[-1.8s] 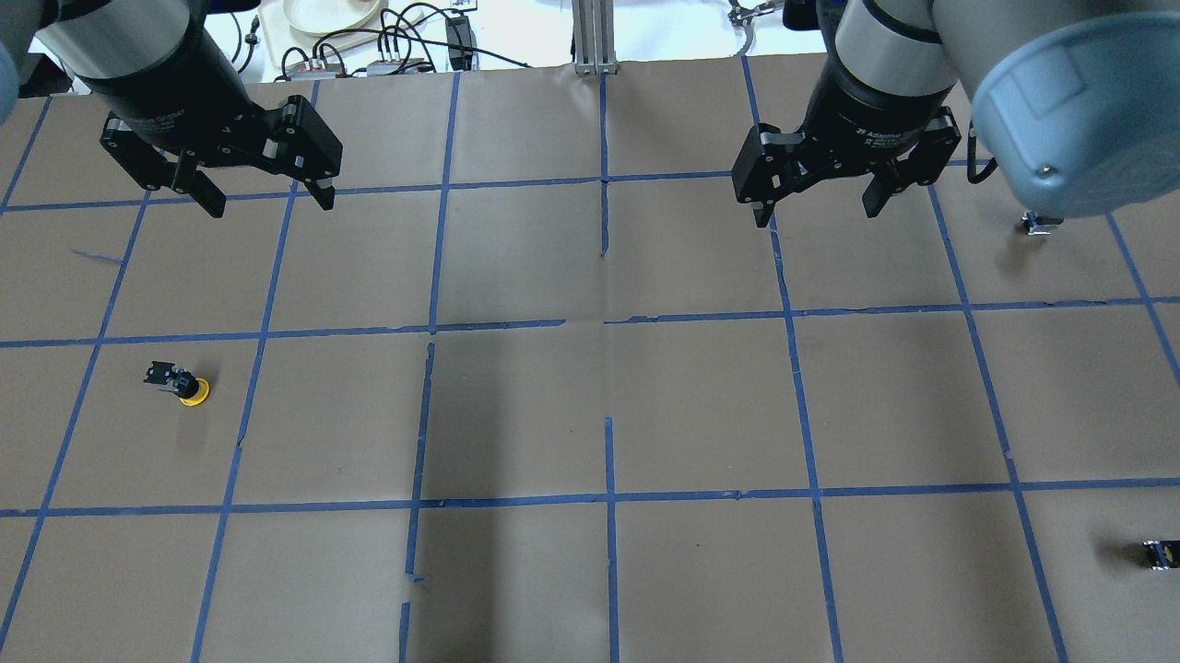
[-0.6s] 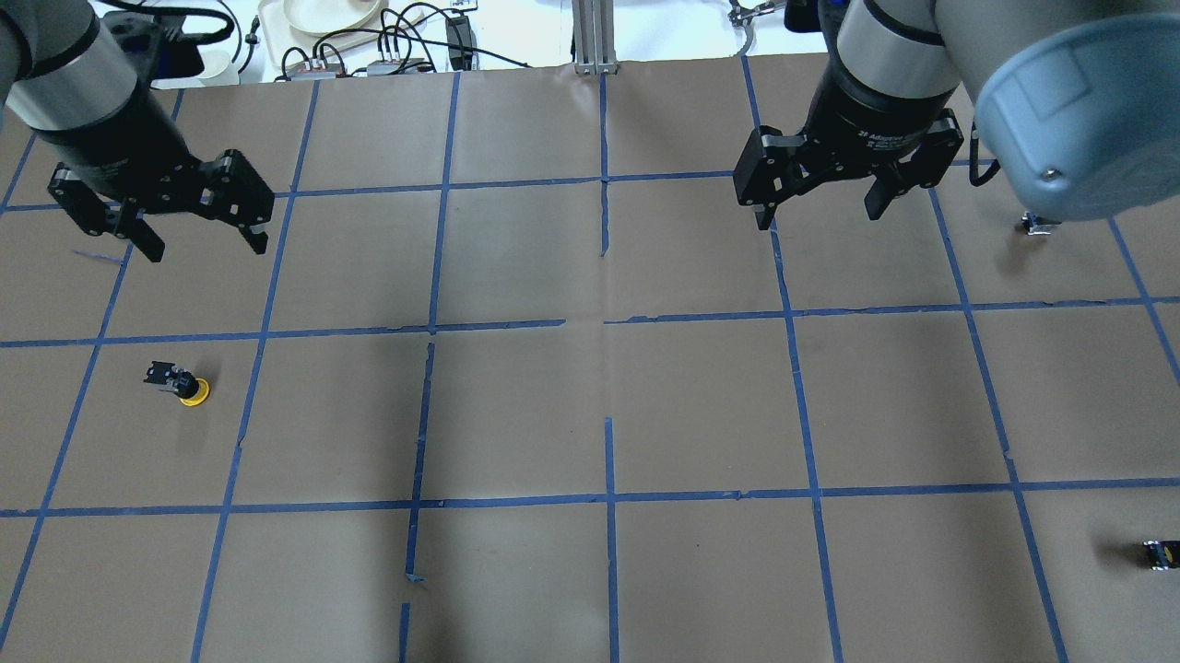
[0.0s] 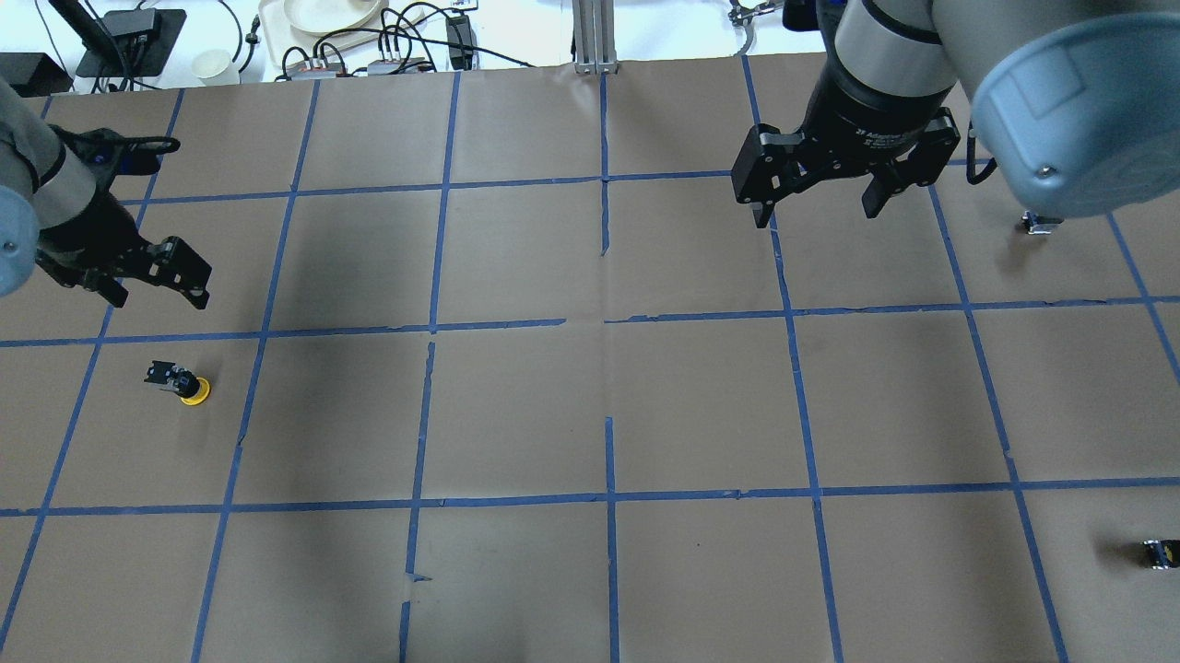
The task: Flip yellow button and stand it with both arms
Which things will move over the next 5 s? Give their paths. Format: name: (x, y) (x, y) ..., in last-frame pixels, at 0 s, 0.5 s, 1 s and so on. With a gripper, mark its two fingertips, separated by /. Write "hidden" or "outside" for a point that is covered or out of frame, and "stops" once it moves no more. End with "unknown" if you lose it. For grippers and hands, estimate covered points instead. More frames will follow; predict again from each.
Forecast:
yellow push button: (177, 383) (177, 383) (177, 383) (177, 383) (177, 383) (187, 369) (241, 341) (360, 288) (480, 224) (567, 168) (608, 134)
robot's left gripper: (127, 302)/(202, 303) (128, 346)/(191, 347) (142, 360)/(201, 364) (148, 366)/(206, 373) (153, 367)/(199, 374) (166, 361)/(191, 364) (214, 330)/(237, 330) (344, 272)/(362, 267) (466, 225)/(478, 210) (546, 157)/(549, 127) (596, 143)/(598, 107)
robot's right gripper: (765, 217)/(867, 209) (765, 218)/(866, 209) (766, 217)/(867, 209) (766, 217)/(868, 209) (766, 217)/(868, 209) (766, 217)/(868, 209) (766, 217)/(868, 209) (766, 217)/(868, 209) (775, 204)/(878, 198) (833, 126)/(925, 162) (759, 38)/(807, 144)

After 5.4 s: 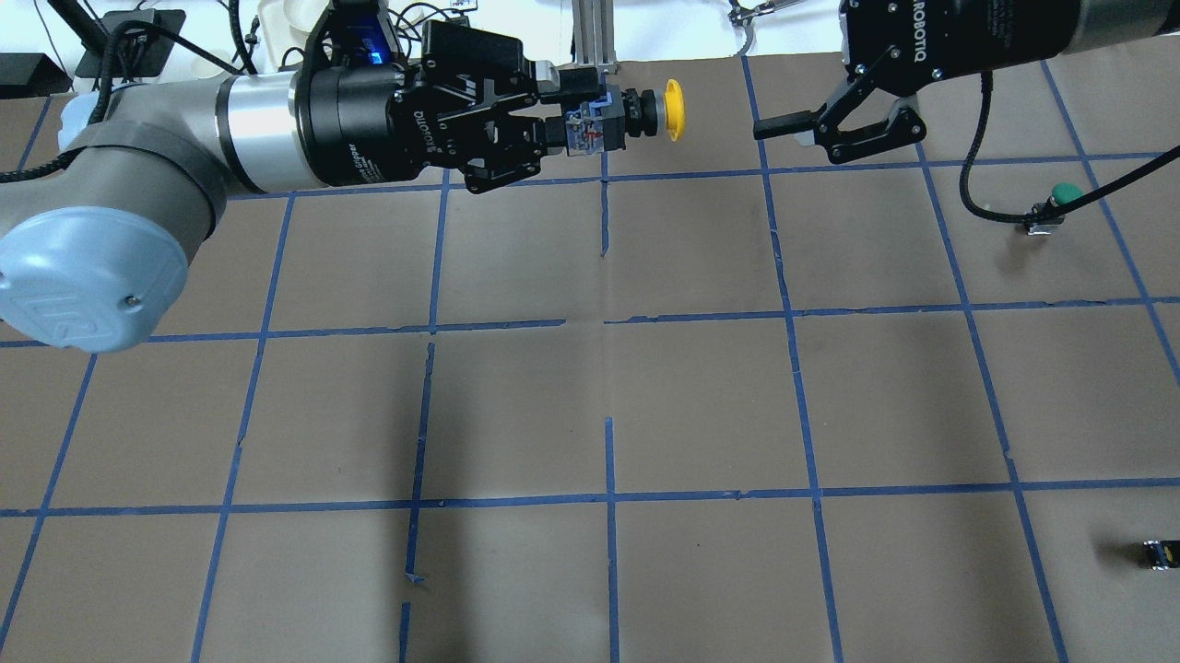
yellow push button: (621, 116) (628, 101) (638, 101) (639, 99) (642, 97) (685, 134) (813, 246) (909, 322) (999, 349) (1094, 356) (1109, 366)
robot's left gripper: (603, 123)/(602, 84) (608, 111)/(605, 68) (620, 109)/(617, 65) (621, 108)/(618, 64) (612, 126)/(603, 34) (593, 155)/(592, 53) (546, 159)/(553, 71) (504, 186)/(533, 121) (405, 204)/(464, 171) (331, 206)/(404, 194) (255, 195)/(344, 196)
robot's right gripper: outside/(749, 123) (686, 48)/(710, 177) (663, 24)/(684, 155) (654, 45)/(665, 115) (654, 46)/(664, 109) (684, 82)/(700, 138) (810, 206)/(838, 234) (893, 299)/(921, 296) (995, 346)/(1009, 323) (1103, 367)/(1105, 337) (1149, 376)/(1133, 345)

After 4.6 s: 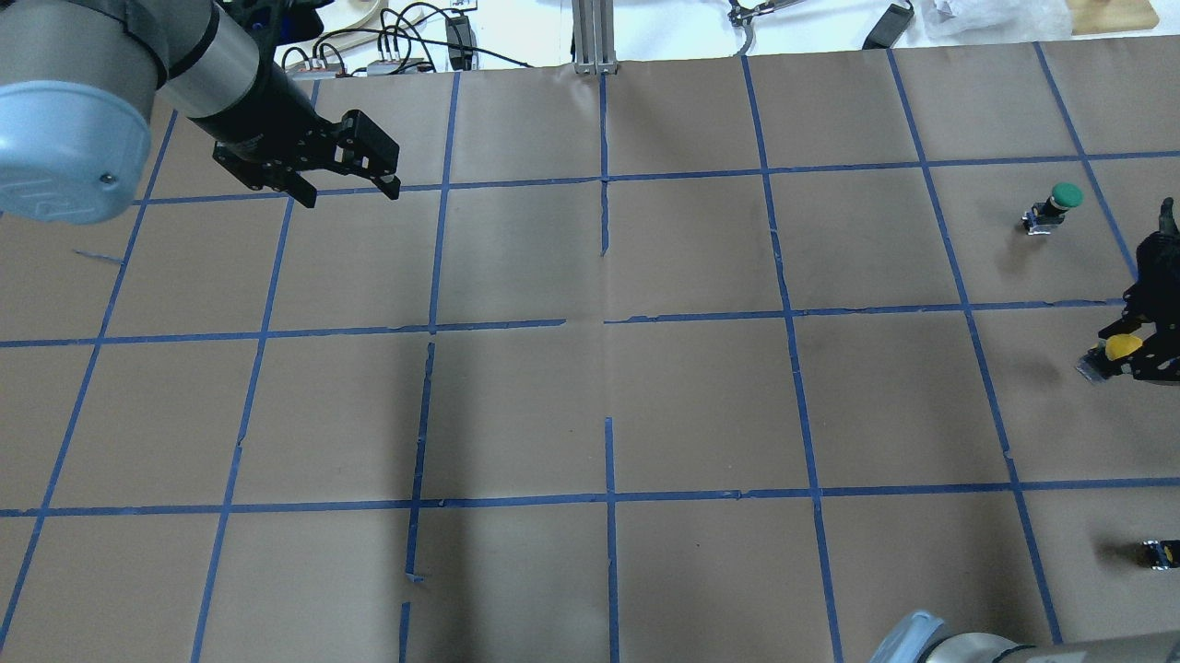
robot's left gripper: (319, 201)/(395, 192) (246, 194)/(337, 197) (258, 188)/(348, 186) (255, 182)/(346, 179) (246, 181)/(339, 178) (231, 204)/(327, 199) stops
robot's right gripper: (1120, 369)/(1118, 339) (1146, 381)/(1127, 351) (1155, 392)/(1127, 366) (1168, 387)/(1138, 362) (1163, 374)/(1117, 330) (1173, 314)/(1115, 249) (1108, 222)/(1074, 153) (911, 186)/(935, 130) (782, 199)/(855, 166) (769, 174)/(874, 174) (772, 139)/(879, 146)

